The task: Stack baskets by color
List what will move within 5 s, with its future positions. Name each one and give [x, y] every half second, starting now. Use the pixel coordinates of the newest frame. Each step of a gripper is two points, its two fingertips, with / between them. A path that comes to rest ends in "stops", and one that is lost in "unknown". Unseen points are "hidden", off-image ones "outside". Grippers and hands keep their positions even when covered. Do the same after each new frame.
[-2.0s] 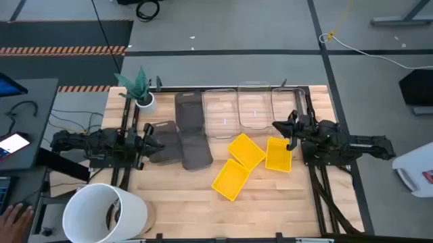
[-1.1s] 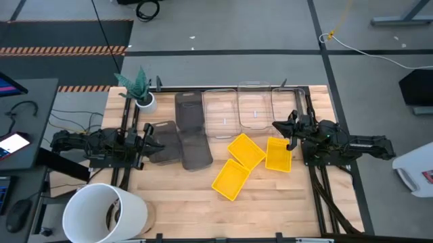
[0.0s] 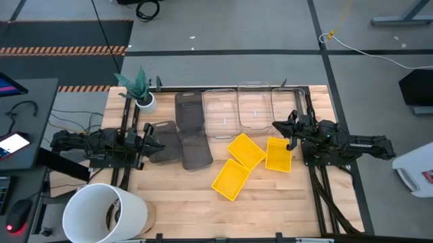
robot's right gripper: [272, 123]/[272, 122] [272, 123]/[272, 122] [274, 118]/[274, 118] [274, 120]/[274, 120] [267, 139]/[267, 138] [266, 144]/[266, 143] [259, 146]/[259, 146] [248, 149]/[248, 148] [239, 156]/[239, 155] [231, 163]/[231, 162] [225, 173]/[225, 172]

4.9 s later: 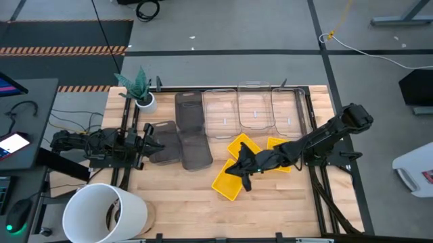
yellow basket: [279, 155] [279, 155] [279, 155] [279, 155] [279, 155] [281, 157] [279, 162] [269, 170] [256, 175] [246, 176] [238, 176]
robot's right gripper: [225, 171]/[225, 171] [237, 171]/[238, 170] [271, 171]/[274, 165] [275, 174]/[277, 168] [277, 172]/[278, 169] [279, 174]/[279, 174] [276, 178]/[276, 178] [265, 183]/[265, 183] [247, 191]/[247, 191] [232, 195]/[232, 195] [231, 186]/[231, 186]

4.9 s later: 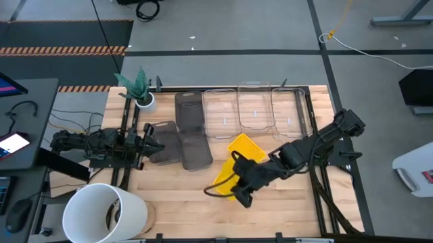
yellow basket: [238, 176] [238, 176] [237, 177] [239, 176] [239, 177] [239, 178] [239, 178] [235, 183] [232, 189] stops
yellow basket: [231, 180] [232, 179] [234, 179] [238, 177] [239, 177] [239, 178] [239, 178] [235, 183] [232, 189] stops
robot's right gripper: [232, 190]/[232, 190] [226, 192]/[226, 192] [229, 192]/[229, 192] [230, 194]/[232, 192] [231, 198]/[234, 193] [231, 190]/[234, 184] [233, 183]/[236, 177] [228, 207]/[230, 201] [234, 200]/[236, 194] [242, 183]/[243, 178] [248, 177]/[247, 174]

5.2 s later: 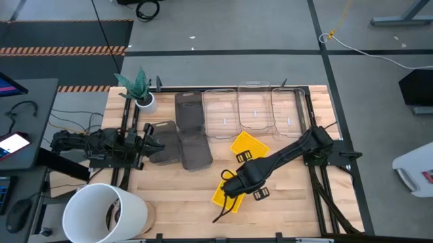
yellow basket: [231, 191] [231, 191] [231, 191] [231, 191] [231, 191] [231, 191] [231, 191] [231, 191] [233, 190] [244, 184] [253, 179]
yellow basket: [231, 192] [231, 192] [231, 192] [231, 192] [231, 192] [231, 192] [231, 192] [231, 192] [233, 190] [244, 184] [253, 180]
yellow basket: [250, 148] [250, 148] [250, 148] [250, 148] [252, 152] [258, 163] [254, 176] [238, 185] [236, 188] [246, 182] [254, 178]
robot's right gripper: [253, 175]/[251, 172] [271, 165]/[269, 161] [269, 165]/[265, 158] [266, 163]/[261, 156] [260, 168]/[259, 166] [254, 178]/[254, 178] [246, 188]/[246, 187] [222, 199]/[222, 199] [225, 195]/[225, 195] [236, 187]/[236, 186] [242, 181]/[242, 181]

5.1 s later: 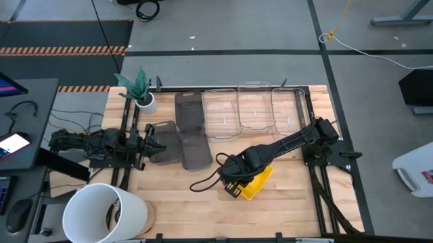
robot's left gripper: [166, 148]/[166, 149] [166, 148]/[166, 149] [166, 148]/[166, 149] [166, 147]/[166, 149] [166, 148]/[166, 149] [166, 148]/[166, 149] [166, 148]/[166, 149] [168, 131]/[168, 132] [175, 138]/[175, 139] [182, 139]/[184, 141] [194, 147]/[196, 151]
robot's right gripper: [242, 182]/[242, 181] [243, 188]/[246, 184] [240, 183]/[244, 178] [240, 169]/[242, 164] [241, 159]/[241, 154] [242, 152]/[242, 147] [240, 140]/[240, 136] [238, 144]/[238, 139] [236, 135]/[236, 130] [240, 121]/[240, 117] [239, 122]/[240, 118]

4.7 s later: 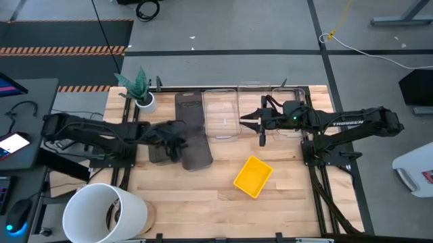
dark gray basket: [196, 148] [196, 148] [196, 148] [196, 148] [195, 148] [193, 149] [188, 144] [186, 127] [186, 106] [187, 103] [188, 103]
robot's left gripper: [186, 142]/[188, 146] [197, 149]/[199, 154] [204, 162]/[205, 169] [199, 163]/[201, 171] [197, 166]/[198, 170] [193, 170]/[193, 170] [189, 169]/[189, 169] [185, 151]/[185, 151] [186, 128]/[186, 128] [190, 123]/[190, 123] [189, 124]/[189, 124]

